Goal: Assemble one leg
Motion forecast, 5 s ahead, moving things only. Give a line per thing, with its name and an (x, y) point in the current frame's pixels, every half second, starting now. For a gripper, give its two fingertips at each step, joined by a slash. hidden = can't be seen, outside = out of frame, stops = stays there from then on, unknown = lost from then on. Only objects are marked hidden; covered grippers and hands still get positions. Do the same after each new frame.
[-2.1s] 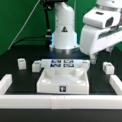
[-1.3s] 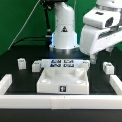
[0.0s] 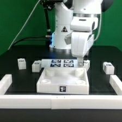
white square tabletop: (64, 80) (64, 80) (64, 80) (64, 80) (64, 80) (65, 79) (68, 80) (79, 83) (89, 85) (91, 87) (91, 87)
gripper: (81, 65)/(85, 60) (73, 69)/(71, 64) (73, 69)/(71, 65) (70, 76)/(69, 70) (69, 75)/(69, 72) (69, 73)/(69, 73) (69, 73)/(69, 73) (80, 76)/(80, 76) (89, 79)/(89, 78) (90, 79)/(90, 79) (91, 82)/(88, 76)

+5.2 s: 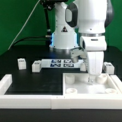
gripper: (91, 83)/(88, 76) (91, 76)/(89, 70) (93, 65)/(94, 60) (88, 65)/(98, 61) (91, 63)/(108, 62) (104, 63)/(120, 62) (102, 63)/(118, 62) (99, 62)/(115, 61) (100, 65)/(115, 64) (99, 66)/(114, 66) (103, 66)/(110, 66)

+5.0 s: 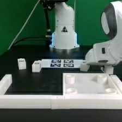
white table leg with tags: (107, 68) (107, 61) (108, 54) (109, 53) (107, 56) (111, 53) (109, 55) (109, 57) (108, 59) (109, 63) (113, 69)
gripper: (103, 66)/(110, 66) (103, 66)/(110, 66) (104, 53)/(111, 53) (104, 51)/(112, 51) (102, 54)/(110, 54) (106, 52)/(114, 51) (105, 53)/(112, 53) (103, 57)/(111, 56) (103, 56)/(111, 56) (97, 62)/(106, 61) (109, 69)/(118, 68)

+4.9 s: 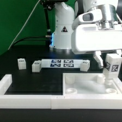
white table leg with tags: (112, 68) (117, 72) (114, 73) (113, 74) (113, 76) (113, 78) (113, 79) stops
gripper: (105, 67)/(114, 67) (111, 71)/(120, 70) (107, 72)/(116, 71) (105, 73)/(114, 72) (107, 76)/(115, 75) (106, 78)/(115, 77) (103, 78)/(118, 77) (100, 78)/(120, 77) (102, 66)/outside (103, 71)/outside (98, 75)/(119, 72)

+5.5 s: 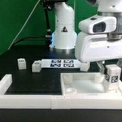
white square tabletop: (89, 87) (89, 87) (92, 86) stops
gripper: (106, 74)/(115, 72) (106, 73)/(116, 73) (108, 73)/(118, 74) (113, 72)/(121, 75) (110, 71)/outside (104, 74)/outside (105, 77)/outside (110, 76)/(121, 75) (109, 76)/(120, 76) (110, 76)/(119, 78) (115, 75)/(121, 78)

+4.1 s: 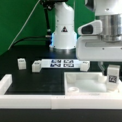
white table leg with tags: (113, 79) (114, 80) (114, 80) (114, 81) (114, 81) (114, 81) (113, 80) (112, 80) (113, 81) (114, 81) (114, 81)
gripper: (108, 76)/(119, 76) (113, 75)/(120, 78) (115, 75)/(121, 78) (107, 74)/outside (104, 77)/outside (109, 77)/(121, 75) (109, 77)/(120, 76) (108, 75)/(117, 77) (110, 75)/(116, 78) (105, 74)/outside (103, 77)/outside

